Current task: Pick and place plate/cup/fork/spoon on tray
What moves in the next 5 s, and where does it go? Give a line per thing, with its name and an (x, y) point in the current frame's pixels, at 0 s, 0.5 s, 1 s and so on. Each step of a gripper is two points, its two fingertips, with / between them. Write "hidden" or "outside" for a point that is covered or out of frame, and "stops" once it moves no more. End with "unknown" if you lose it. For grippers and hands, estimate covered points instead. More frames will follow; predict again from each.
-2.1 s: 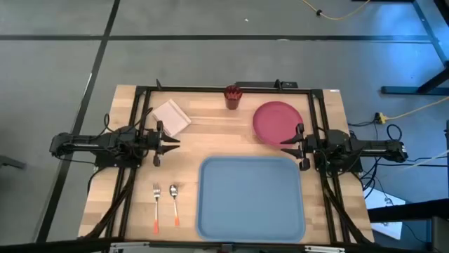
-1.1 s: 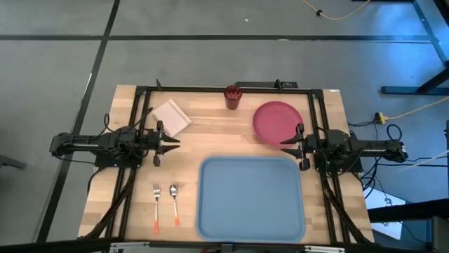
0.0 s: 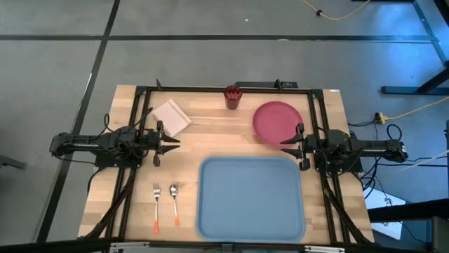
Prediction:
robot's right gripper: (281, 149)/(280, 144) (281, 149)/(280, 144) (281, 149)/(280, 144) (281, 149)/(280, 144) (281, 149)/(280, 144) (281, 149)/(280, 144) (281, 149)/(280, 144) (281, 149)/(280, 144) (281, 149)/(280, 144) (281, 149)/(280, 144) (299, 145)/(297, 139)

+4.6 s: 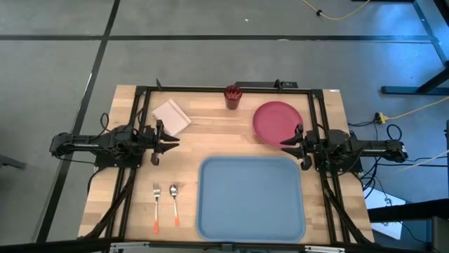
pink plate: (278, 124) (278, 124) (278, 124) (278, 124) (278, 124) (278, 124) (278, 124) (278, 124) (280, 122) (271, 129) (259, 148)
robot's left gripper: (180, 140)/(179, 144) (178, 139)/(177, 143) (199, 141)/(198, 145) (205, 145)/(205, 149) (206, 144)/(206, 148) (205, 141)/(205, 145) stops
robot's right gripper: (281, 149)/(280, 144) (296, 144)/(294, 138) (284, 144)/(283, 139) (287, 152)/(284, 147) (272, 142)/(273, 137) (273, 148)/(274, 144) (274, 148)/(275, 144) (274, 148)/(276, 144) (273, 143)/(273, 143) (266, 145)/(266, 145) (263, 173)/(263, 173)

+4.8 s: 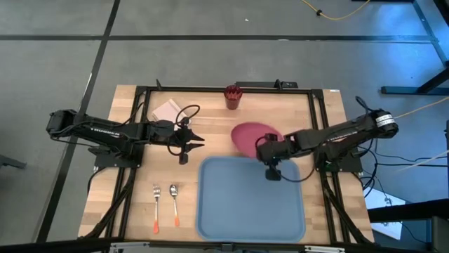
pink plate: (257, 141) (261, 160) (264, 180) (260, 192) (260, 197) stops
robot's right gripper: (260, 161)/(260, 161) (264, 182)/(264, 182) (280, 200)/(280, 200) (278, 214)/(277, 212) (278, 219)/(276, 216) (278, 220)/(276, 217) (264, 181)/(263, 178) (276, 98)/(279, 96) (244, 86)/(246, 84) (226, 92)/(227, 90) (231, 91)/(232, 89)

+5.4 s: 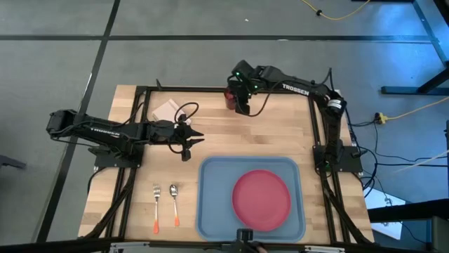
pink plate: (261, 200) (261, 200) (261, 200) (261, 200) (261, 200) (261, 200) (261, 200) (261, 200) (261, 200) (257, 204) (255, 207)
dark red cup: (233, 97) (233, 98) (233, 98) (233, 98) (237, 102) (242, 108) (258, 123) (276, 140) (295, 157) (288, 167) (284, 172)
robot's right gripper: (233, 102)/(234, 100) (232, 103)/(233, 101) (233, 101)/(234, 99) (233, 102)/(234, 100) (234, 103)/(234, 101) (241, 112)/(241, 112) (266, 140)/(266, 140) (292, 151)/(292, 151) (292, 167)/(292, 167) (286, 179)/(286, 179) (286, 180)/(286, 179)

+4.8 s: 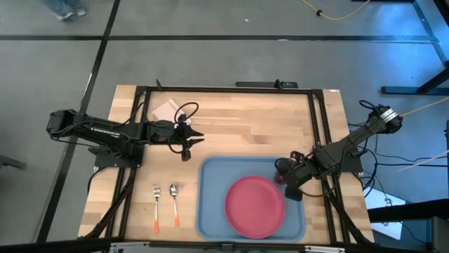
robot's right gripper: (285, 180)/(285, 180) (285, 180)/(286, 179) (285, 180)/(285, 179) (285, 180)/(285, 179) (285, 180)/(285, 179) (285, 181)/(285, 179) (287, 181)/(287, 178) (287, 181)/(287, 179) (287, 185)/(288, 183) (288, 185)/(288, 182) (275, 162)/(275, 159)

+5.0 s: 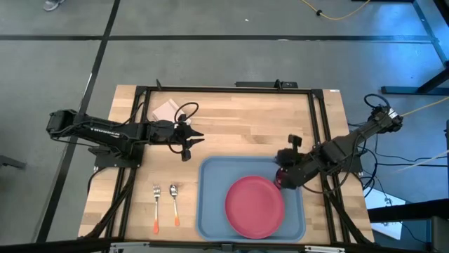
robot's right gripper: (275, 162)/(275, 159) (272, 157)/(273, 154) (275, 150)/(275, 147) (280, 166)/(279, 165) (283, 185)/(283, 184) (288, 198)/(288, 197) (285, 192)/(285, 190) (286, 189)/(286, 188) (287, 184)/(287, 183) (283, 185)/(283, 184) (281, 176)/(281, 175)

